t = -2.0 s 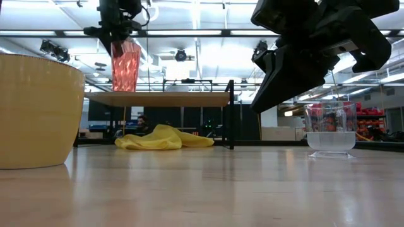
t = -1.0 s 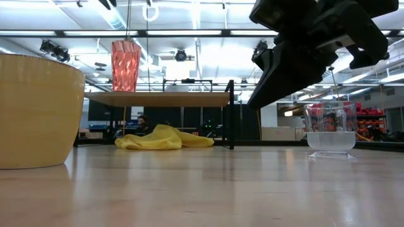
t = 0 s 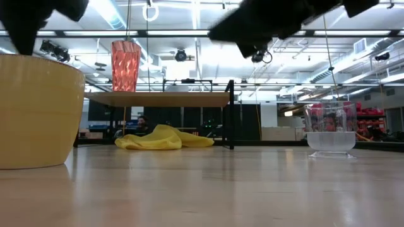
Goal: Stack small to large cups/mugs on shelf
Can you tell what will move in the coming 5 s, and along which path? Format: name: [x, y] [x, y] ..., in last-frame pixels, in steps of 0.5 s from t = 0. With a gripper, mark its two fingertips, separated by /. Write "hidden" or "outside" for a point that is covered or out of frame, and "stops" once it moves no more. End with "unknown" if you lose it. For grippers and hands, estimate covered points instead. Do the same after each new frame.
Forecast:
yellow and white mug: [24, 111] [24, 111] [28, 111] [35, 110] [46, 110] [54, 111] [44, 110] [64, 114] stops
robot's left gripper: [26, 60]/[27, 58] [12, 98]/[12, 97] [27, 108]/[27, 107] [41, 105]/[41, 104] [52, 104]/[52, 104] [54, 104]/[54, 103] [23, 106]/[23, 105] [21, 79]/[19, 76] outside outside outside
robot's right gripper: [210, 33]/[210, 34] [168, 67]/[168, 67] [108, 73]/[108, 73] [64, 65]/[64, 65] [73, 72]/[73, 72] [83, 83]/[83, 84] [98, 107]/[98, 107] [113, 115]/[113, 115] [117, 104]/[117, 104] [93, 70]/[93, 70] [95, 74]/[95, 74]

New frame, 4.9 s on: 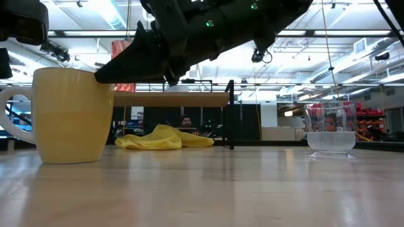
robot's left gripper: outside [17, 101]/[17, 100] [23, 87]/[23, 86] [27, 86]/[26, 85] [17, 84]/[16, 82] [31, 80]/[30, 78] [18, 75]/[17, 73] [49, 49]/[48, 48] [67, 70]/[68, 68] [66, 82]/[68, 78] [61, 93]/[64, 89]
robot's right gripper: [96, 76]/[96, 76] [97, 77]/[97, 77] [107, 86]/[107, 86] [111, 88]/[111, 88] [113, 101]/[113, 101] [107, 89]/[107, 89] [117, 102]/[117, 102] [122, 115]/[122, 115] [132, 94]/[132, 94] [152, 57]/[152, 59] [158, 58]/[158, 61]

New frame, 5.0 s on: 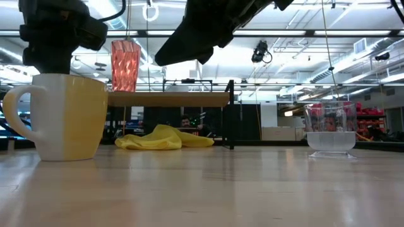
yellow and white mug: [63, 116] [61, 117] [62, 117] [79, 114] [94, 109] [100, 109] [101, 113] [106, 117] [111, 119] [107, 118] [104, 116]
robot's left gripper: [61, 93]/[64, 89] [71, 103]/[74, 101] [82, 102]/[84, 98] [86, 101]/[86, 100] [100, 95]/[100, 95] [96, 96]/[97, 95] [97, 103]/[98, 103] [104, 102]/[105, 101] [106, 101]/[108, 99] [102, 101]/[105, 98] [91, 101]/[94, 98]
robot's right gripper: [158, 58]/[158, 61] [159, 60]/[159, 62] [160, 60]/[159, 63] [160, 61]/[160, 63] [172, 73]/[171, 75] [159, 74]/[159, 76] [137, 83]/[137, 84] [108, 108]/[108, 108] [117, 114]/[117, 114] [122, 118]/[122, 118] [139, 123]/[139, 122]

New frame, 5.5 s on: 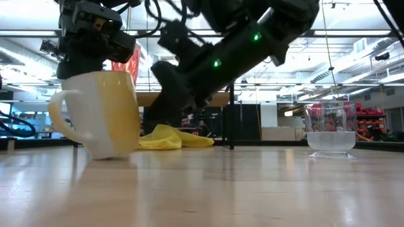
yellow and white mug: [100, 115] [109, 117] [113, 118] [114, 118] [116, 119] [117, 118] [117, 119] [121, 119] [125, 120] [128, 121] [129, 122]
robot's left gripper: [89, 100]/[92, 96] [98, 98]/[101, 93] [100, 97]/[103, 92] [104, 96]/[107, 90] [101, 96]/[104, 91] [88, 97]/[91, 91] [90, 95]/[93, 89] [94, 91]/[97, 85] [100, 93]/[103, 87] [109, 98]/[113, 94] [111, 99]/[114, 95]
robot's right gripper: [145, 118]/[147, 118] [150, 108]/[151, 108] [147, 104]/[149, 104] [128, 87]/[129, 87] [138, 100]/[138, 100] [147, 110]/[148, 109] [150, 112]/[151, 112] [154, 113]/[155, 113] stops

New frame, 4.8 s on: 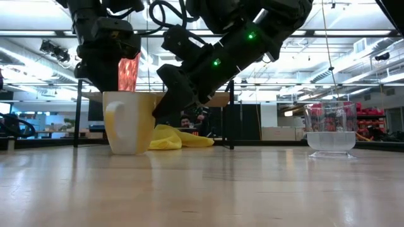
yellow and white mug: [129, 122] [129, 122] [130, 122] [131, 122] [132, 122] [132, 122] [132, 122] [133, 122] [135, 122] [139, 122] [139, 122]
robot's left gripper: [111, 99]/[114, 95] [112, 99]/[115, 95] [115, 100]/[119, 97] [115, 100]/[119, 97] [113, 100]/[117, 97] [115, 100]/[118, 97] [119, 98]/[123, 94] stops
robot's right gripper: [155, 115]/[155, 115] [154, 115]/[155, 115] [153, 115]/[155, 115] [152, 115]/[154, 115] [122, 94]/[125, 95] [133, 92]/[140, 96] [113, 123]/[122, 125] [109, 109]/[119, 112] [114, 116]/[124, 117] [120, 124]/[129, 124] [113, 108]/[122, 110]

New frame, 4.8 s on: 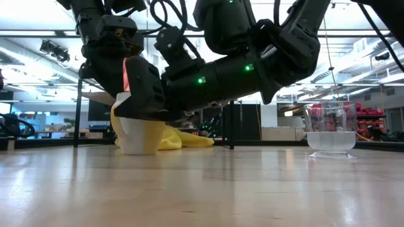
yellow and white mug: [139, 122] [139, 123] [139, 123] [143, 123] [147, 124] [151, 124] stops
robot's left gripper: [116, 97]/[120, 93] [117, 97]/[121, 93] [118, 96]/[121, 93] [117, 96]/[120, 93] [116, 96]/[119, 92] [89, 105]/[91, 104] [84, 119]/[86, 119] [117, 118]/[118, 118] [132, 114]/[133, 114] [131, 114]/[132, 114] [127, 115]/[128, 115]
robot's right gripper: [115, 113]/[125, 114] [109, 104]/[118, 107] [113, 115]/[118, 117] [133, 133]/[134, 133] [147, 139]/[148, 139] [163, 69]/[163, 69] [188, 31]/[191, 36] [192, 92]/[195, 95] [175, 108]/[178, 110] [172, 103]/[174, 105] [174, 104]/[176, 106]

